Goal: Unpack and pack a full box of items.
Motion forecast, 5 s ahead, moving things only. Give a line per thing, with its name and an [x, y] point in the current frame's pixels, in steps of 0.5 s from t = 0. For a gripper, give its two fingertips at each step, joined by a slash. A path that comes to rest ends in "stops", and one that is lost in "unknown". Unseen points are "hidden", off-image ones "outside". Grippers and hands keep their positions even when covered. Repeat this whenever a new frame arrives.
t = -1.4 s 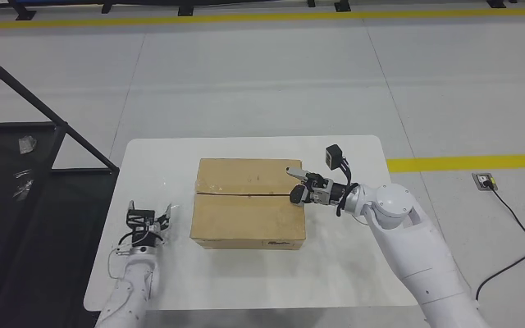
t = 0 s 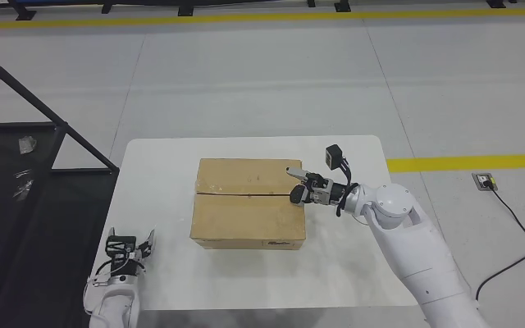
robot's left gripper: [107, 230]/[156, 231] [110, 216]/[152, 223] [135, 223]/[152, 225] [174, 238]/[160, 223] [182, 238]/[177, 215] [191, 226]/[176, 199] [178, 210]/[154, 185] [162, 192]/[130, 176] [151, 182]/[116, 170] [152, 173]/[120, 166] [176, 164]/[163, 156]
robot's right gripper: [288, 167]/[292, 194] [288, 167]/[292, 194] [288, 167]/[292, 194] [288, 167]/[292, 194] [288, 167]/[292, 194] [288, 167]/[292, 194] [288, 167]/[292, 194] [288, 167]/[292, 194] [284, 160]/[286, 189] [286, 158]/[288, 187] [302, 157]/[300, 186]

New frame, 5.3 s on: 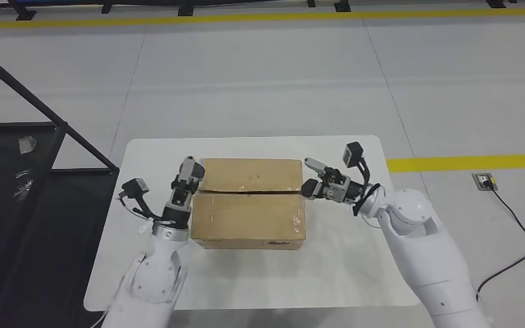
robot's left gripper: [194, 164]/[190, 160] [215, 169]/[221, 167] [235, 175]/[252, 176] [246, 179]/[269, 181] [253, 181]/[279, 187] [259, 176]/[287, 181] [269, 177]/[300, 184] [282, 181]/[315, 192] [280, 172]/[307, 183] [148, 181]/[134, 182] [151, 211]/[125, 201]
robot's right gripper: [307, 158]/[303, 187] [310, 160]/[305, 189] [316, 163]/[309, 192] [322, 166]/[313, 194] [323, 166]/[313, 194] [352, 160]/[328, 184] [377, 164]/[345, 187] [380, 165]/[347, 187] [385, 161]/[351, 184] [340, 151]/[325, 177] [280, 171]/[281, 194]

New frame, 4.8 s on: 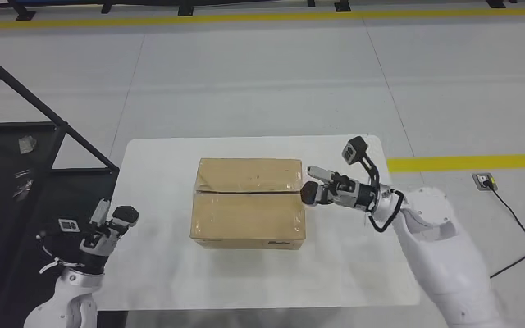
robot's left gripper: [131, 209]/[103, 202] [173, 208]/[150, 197] [184, 207]/[159, 197] [195, 208]/[170, 198] [187, 212]/[161, 203] [176, 215]/[147, 207] [179, 216]/[151, 207] [182, 214]/[154, 206] [183, 213]/[156, 205] stops
robot's right gripper: [310, 168]/[302, 192] [265, 165]/[275, 188] [255, 166]/[266, 189] [235, 169]/[248, 191] [218, 169]/[234, 187] [209, 173]/[228, 190] [218, 175]/[236, 192] [250, 169]/[263, 188] [284, 165]/[291, 186] [308, 166]/[312, 189] [306, 174]/[309, 197]

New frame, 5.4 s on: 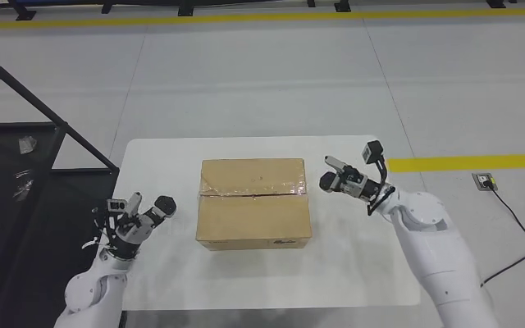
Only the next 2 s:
robot's left gripper: [173, 199]/[135, 195] [219, 184]/[209, 164] [213, 179]/[195, 164] [194, 179]/[158, 176] [195, 179]/[158, 176]
robot's right gripper: [327, 156]/[321, 179] [335, 171]/[329, 190] [342, 162]/[333, 182] [348, 143]/[338, 166] [348, 143]/[338, 166]

